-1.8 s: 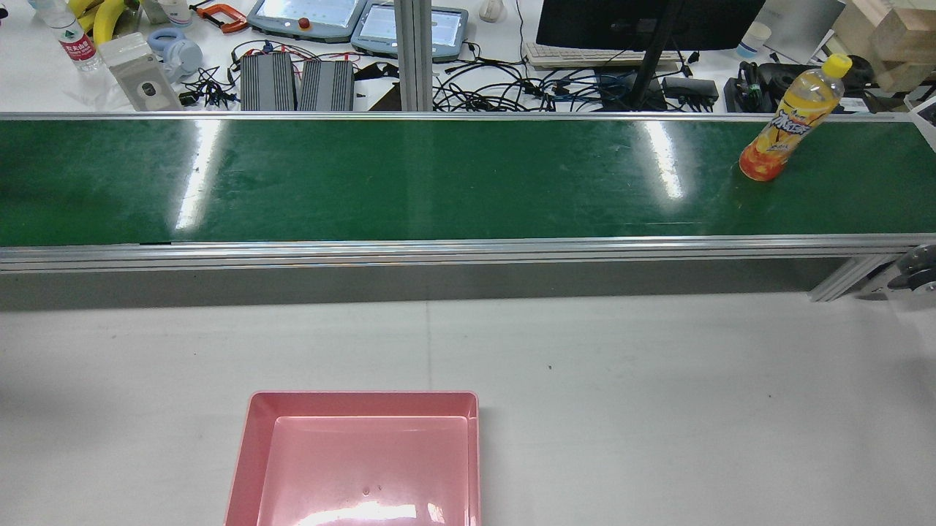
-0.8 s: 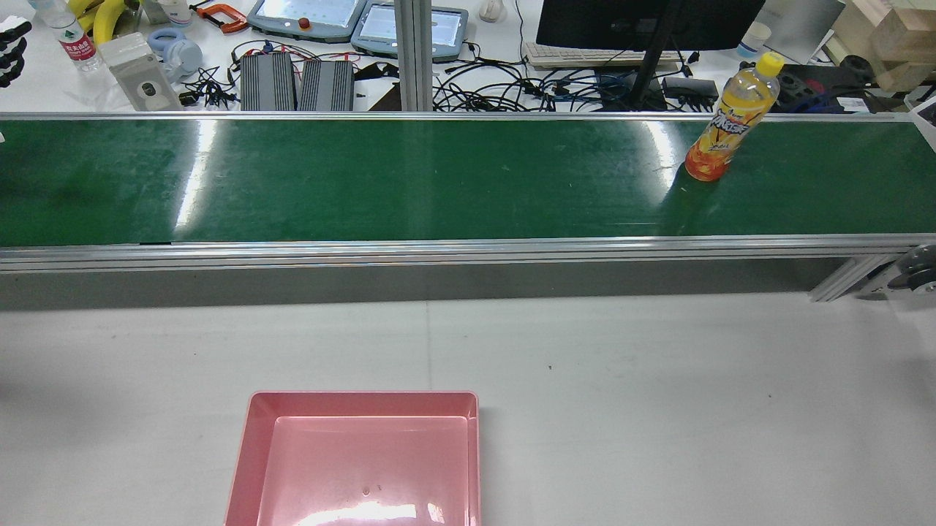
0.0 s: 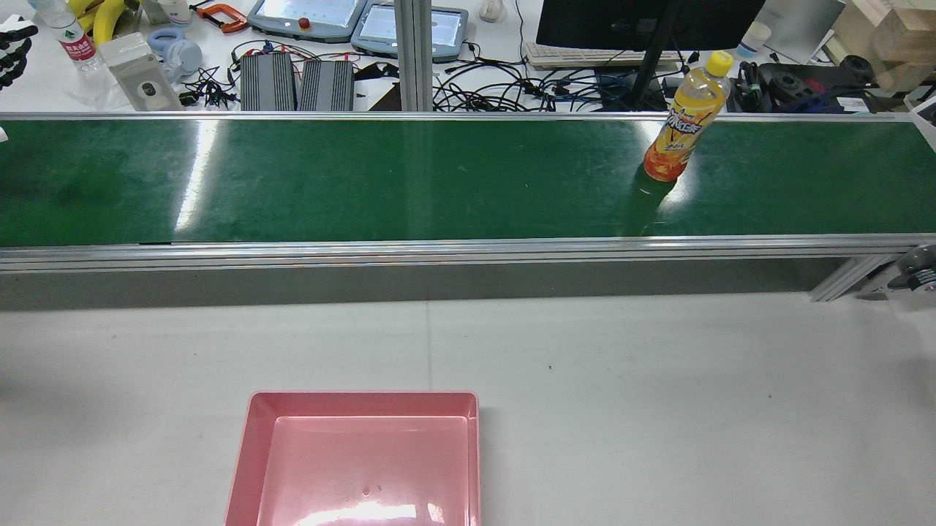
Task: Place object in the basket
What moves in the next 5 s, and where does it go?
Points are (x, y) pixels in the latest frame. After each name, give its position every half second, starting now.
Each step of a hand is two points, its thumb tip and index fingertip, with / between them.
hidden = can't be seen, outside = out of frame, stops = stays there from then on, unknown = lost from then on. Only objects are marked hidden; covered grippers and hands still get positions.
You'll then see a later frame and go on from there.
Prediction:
orange drink bottle with yellow cap: (686, 118) (657, 118) (626, 117) (596, 117) (567, 117) (538, 117) (509, 117) (480, 117) (450, 116) (418, 115) (386, 115)
black and white robot hand: (6, 139)/(34, 22) (7, 139)/(37, 23) (45, 141)/(77, 31) (70, 137)/(102, 29) (78, 131)/(108, 20) (85, 125)/(117, 16) (110, 124)/(145, 19) (154, 138)/(193, 35) (182, 147)/(222, 47) (195, 151)/(236, 52) (190, 149)/(229, 45)

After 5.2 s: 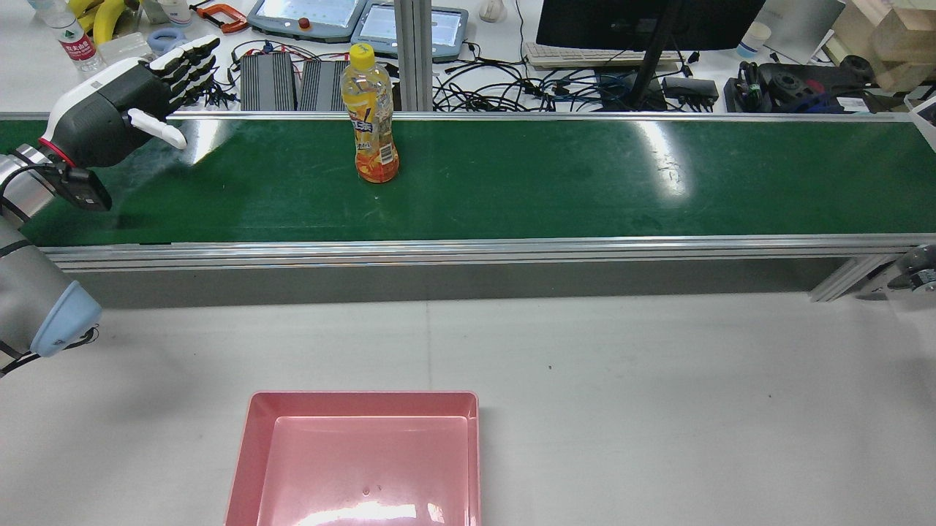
orange drink bottle with yellow cap: (370, 115) (340, 114) (308, 114) (277, 114) (244, 114) (241, 109) (259, 122) (308, 193) (347, 263) (359, 331) (376, 401)
black and white robot hand: (184, 146)/(219, 38) (189, 141)/(225, 38) (205, 141)/(243, 43) (229, 148)/(267, 51) (238, 149)/(276, 55) (249, 137)/(274, 94) (270, 145)/(282, 150) (314, 222)/(327, 222) (346, 297)/(360, 294) (351, 374)/(363, 370) (368, 452)/(384, 442)

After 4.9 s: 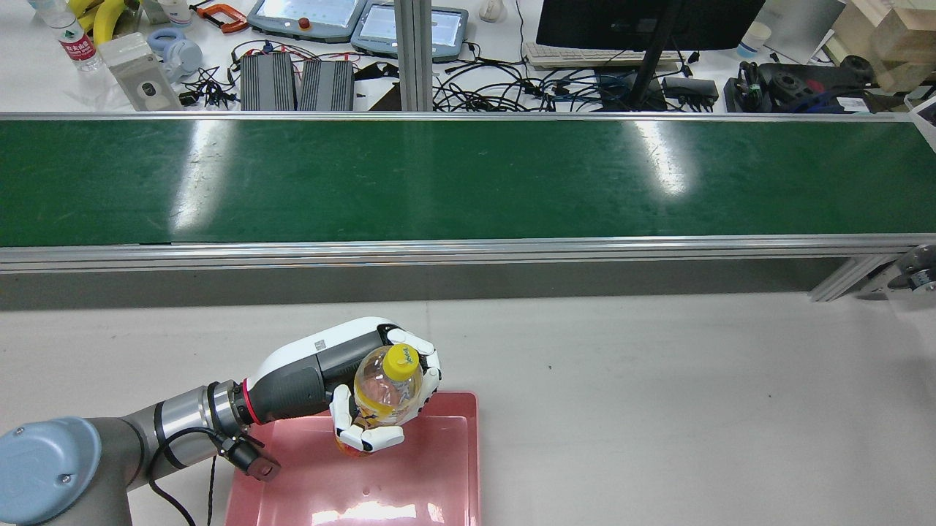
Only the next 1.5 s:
orange drink bottle with yellow cap: (383, 394) (356, 421) (314, 471) (287, 508)
black and white robot hand: (369, 446)/(380, 443) (365, 473)/(397, 442) (331, 506)/(426, 404) (300, 525)/(448, 367)

